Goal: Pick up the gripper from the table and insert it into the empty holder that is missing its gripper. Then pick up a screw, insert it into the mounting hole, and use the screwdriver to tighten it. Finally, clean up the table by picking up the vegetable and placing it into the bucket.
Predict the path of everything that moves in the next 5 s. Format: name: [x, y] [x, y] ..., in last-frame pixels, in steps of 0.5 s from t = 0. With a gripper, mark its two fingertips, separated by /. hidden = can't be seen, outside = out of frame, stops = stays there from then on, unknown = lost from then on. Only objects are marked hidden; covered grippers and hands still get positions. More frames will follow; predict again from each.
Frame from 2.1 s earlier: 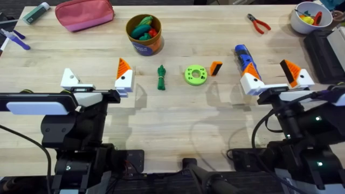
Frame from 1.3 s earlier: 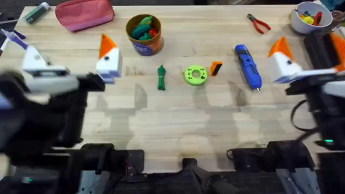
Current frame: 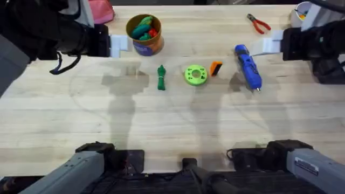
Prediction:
left gripper: [79, 46]/[130, 52] [106, 57]/[152, 64] [126, 67]/[164, 77] [140, 73]/[169, 83] [152, 75]/[160, 81] [150, 68]/[160, 76] [142, 51]/[161, 58] [124, 45]/[168, 54] [126, 39]/[169, 56] [124, 25]/[171, 43] [119, 12]/[172, 28]

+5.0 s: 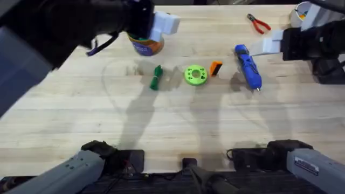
left gripper: [119, 11]/[172, 27] [92, 20]/[151, 29] [90, 41]/[146, 50] [100, 59]/[151, 69] [110, 60]/[160, 80] [125, 68]/[168, 96] [132, 72]/[171, 104] [134, 73]/[172, 106] stops

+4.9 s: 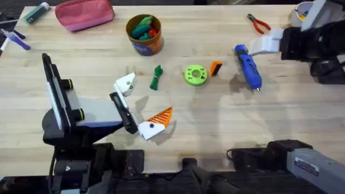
orange and black gripper fingertip: [216, 68] [216, 68] [216, 68] [216, 68] [216, 68] [216, 68] [216, 68] [216, 68] [215, 68] [215, 52] [207, 41]
right gripper: [250, 54]/[292, 53] [235, 58]/[272, 57] [219, 62]/[252, 61] [207, 65]/[236, 64] [206, 67]/[232, 65] [204, 70]/[227, 68] [206, 69]/[227, 67] [209, 68]/[224, 66] [213, 67]/[221, 67] [216, 51]/[222, 53] [211, 40]/[216, 43]

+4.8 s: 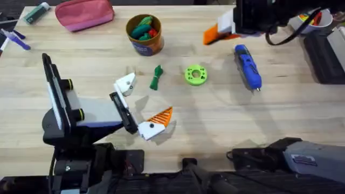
orange and black gripper fingertip: [215, 36] [195, 48] [176, 60] [160, 69] [160, 78] [155, 82] [152, 85] [150, 85] [148, 85] [146, 86] [143, 85]
right gripper: [218, 36]/[224, 39] [201, 47]/[206, 50] [185, 58]/[188, 62] [172, 67]/[173, 70] [170, 76]/[172, 81] [165, 79]/[168, 85] [161, 81]/[164, 87] [158, 81]/[161, 88] [156, 80]/[159, 87] [154, 81]/[158, 88] [151, 81]/[155, 88]

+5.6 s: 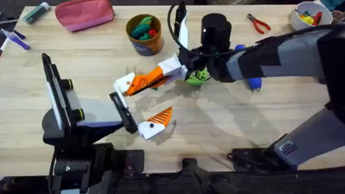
left gripper: [134, 73]/[172, 107] [134, 73]/[172, 107] [139, 74]/[172, 107] [147, 76]/[172, 107] [155, 78]/[172, 107] stops
right gripper: [147, 80]/[150, 87] [145, 78]/[148, 86] [143, 78]/[147, 85] [141, 78]/[146, 85] [139, 78]/[144, 85] [156, 70]/[170, 73] [173, 61]/[195, 61] [189, 60]/[216, 53] [193, 68]/[215, 59] [196, 77]/[213, 66] [198, 81]/[212, 71]

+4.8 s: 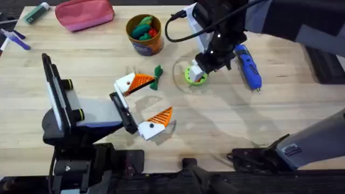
right gripper: [198, 81]/[212, 70] [198, 81]/[211, 71] [198, 81]/[210, 73] [198, 81]/[208, 74] [199, 81]/[206, 76] [200, 80]/[205, 77] [200, 80]/[204, 77] [201, 76]/[204, 74] [198, 63]/[201, 61] [186, 55]/[190, 53] [172, 57]/[176, 55]

